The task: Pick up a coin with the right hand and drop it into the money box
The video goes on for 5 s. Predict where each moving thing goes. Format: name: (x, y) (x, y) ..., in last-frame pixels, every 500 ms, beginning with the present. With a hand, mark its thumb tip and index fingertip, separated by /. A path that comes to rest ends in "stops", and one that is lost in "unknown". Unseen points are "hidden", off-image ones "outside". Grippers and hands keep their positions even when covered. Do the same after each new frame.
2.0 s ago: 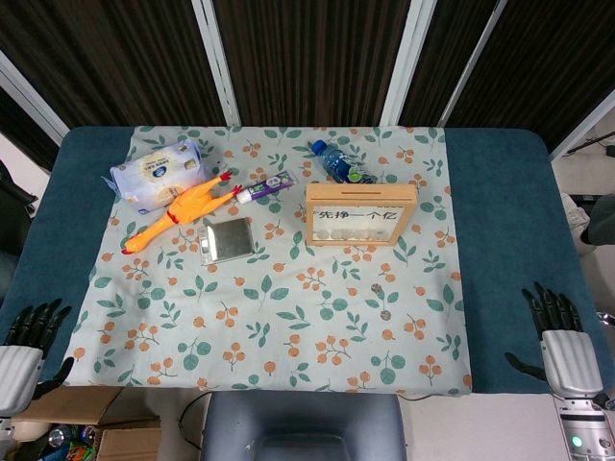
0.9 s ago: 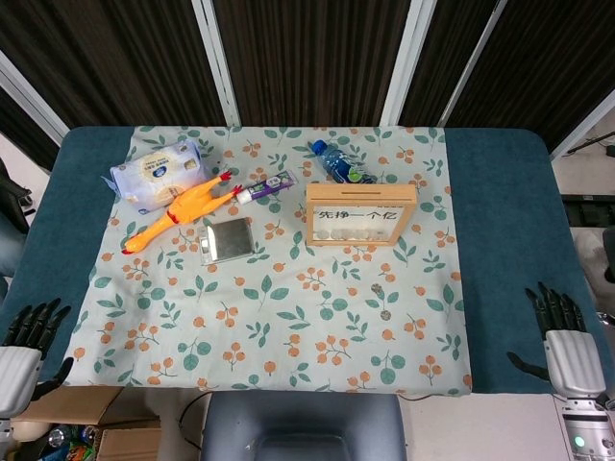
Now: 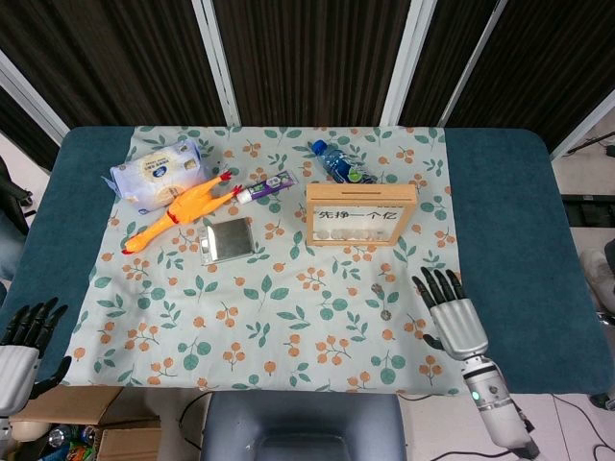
right robot hand: (425, 336)/(413, 278) (402, 337)/(392, 284) (392, 334)/(388, 303) (390, 328)/(388, 307) (390, 327)/(388, 309) (389, 324)/(386, 311) (388, 322)/(386, 312) (387, 321)/(385, 312) (385, 323)/(382, 307) (386, 318)/(385, 313) (385, 316)/(385, 311)

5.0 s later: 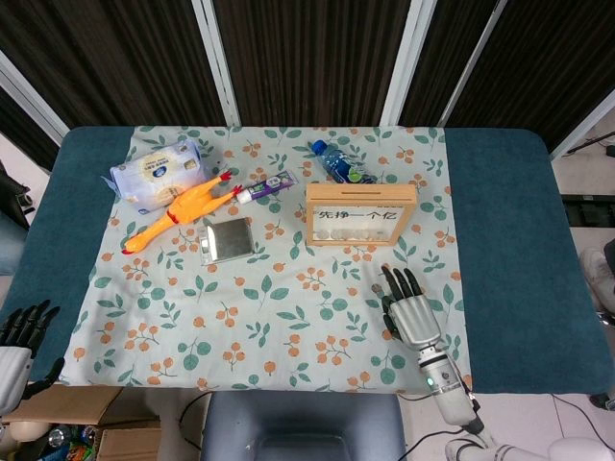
silver coin: (386, 314) (393, 284) (386, 205) (375, 184) (370, 187) (370, 192) hidden hidden hidden hidden hidden
right robot hand: (385, 316)/(385, 311) (393, 286)/(393, 281) (386, 208)/(387, 202) (375, 186)/(376, 181) (370, 189)/(370, 185) (370, 195)/(367, 180) (375, 211)/(364, 157) (412, 276)/(404, 226) (416, 305)/(406, 259) (395, 301)/(385, 257) (389, 299)/(381, 264)

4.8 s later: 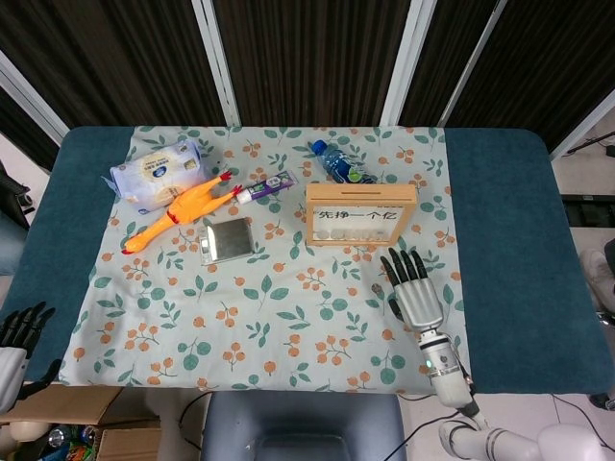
right robot hand: (391, 300)/(381, 257) (387, 298)/(381, 273) (382, 297)/(378, 280) (379, 296)/(375, 287) (379, 294)/(375, 288) (379, 292)/(375, 286) (379, 294)/(375, 287) (379, 296)/(377, 289) stops

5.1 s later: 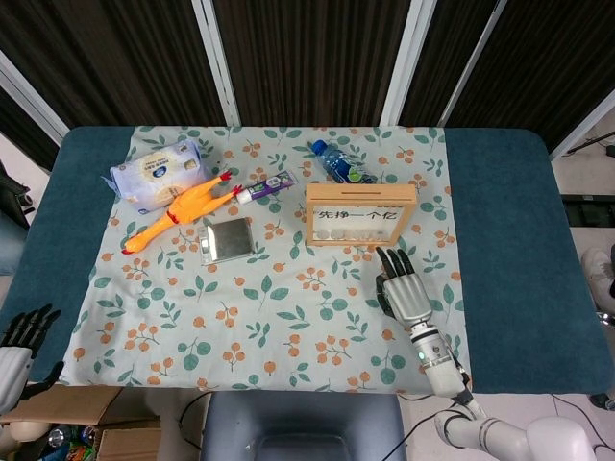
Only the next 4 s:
silver coin: (380, 293) (382, 278) (392, 215) (385, 177) (375, 178) (372, 187) hidden hidden hidden
left robot hand: (61, 362)/(60, 311) (61, 361)/(58, 310) (61, 358)/(56, 307) (65, 354)/(61, 303) (67, 353)/(64, 302) (65, 353)/(62, 302) (64, 353)/(61, 302) (59, 350)/(55, 299) (56, 348)/(50, 297)
right robot hand: (379, 295)/(380, 290) (381, 280)/(382, 276) (392, 218)/(393, 212) (385, 179)/(387, 174) (375, 181)/(376, 175) (371, 190)/(372, 184) (374, 193)/(367, 171) (445, 255)/(448, 209) (498, 302)/(509, 241)

